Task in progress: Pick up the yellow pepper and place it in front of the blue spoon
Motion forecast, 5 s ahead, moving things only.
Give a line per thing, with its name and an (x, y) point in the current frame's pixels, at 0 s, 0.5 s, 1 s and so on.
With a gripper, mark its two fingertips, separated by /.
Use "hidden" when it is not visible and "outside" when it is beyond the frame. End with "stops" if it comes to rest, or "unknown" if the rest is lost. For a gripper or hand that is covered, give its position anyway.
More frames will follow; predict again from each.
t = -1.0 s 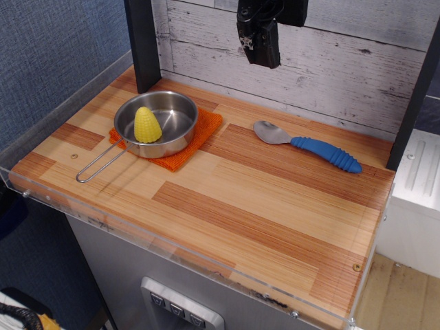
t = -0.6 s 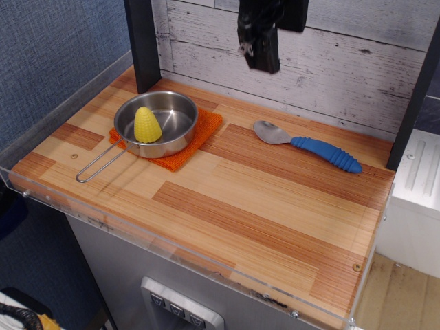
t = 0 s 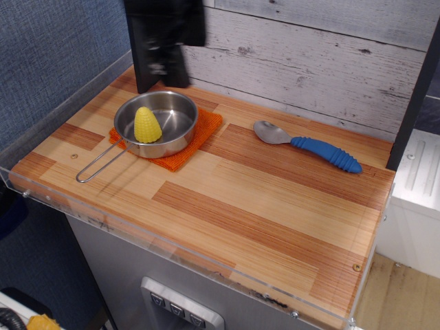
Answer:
yellow toy corn: (147, 126) (147, 126) (147, 126) (147, 126) (147, 126) (146, 127) (145, 128) (146, 110) (147, 80) (174, 48) (227, 69)
black robot gripper: (167, 85)/(179, 67) (139, 90)/(150, 73) (128, 99)/(136, 82) (136, 117)/(143, 98) (144, 135)/(149, 114) (148, 143)/(152, 122) (148, 145)/(150, 124) (150, 127)/(151, 107) (154, 96)/(153, 77) (182, 63)/(179, 45) (230, 87)/(232, 68)

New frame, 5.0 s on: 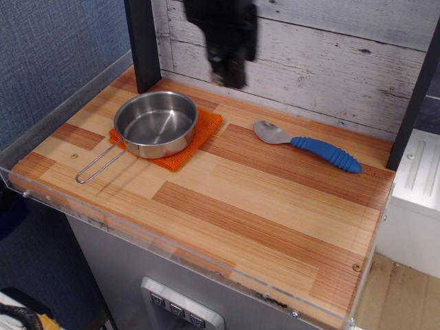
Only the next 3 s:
yellow toy corn: (227, 69) (290, 120) (323, 172) (327, 190) (319, 189) stops
black robot gripper: (230, 87)/(232, 68) (288, 138)/(295, 119) (318, 190)/(328, 172) (325, 211)/(334, 190) (315, 217)/(329, 185) (306, 205)/(320, 174) (296, 192)/(312, 164)

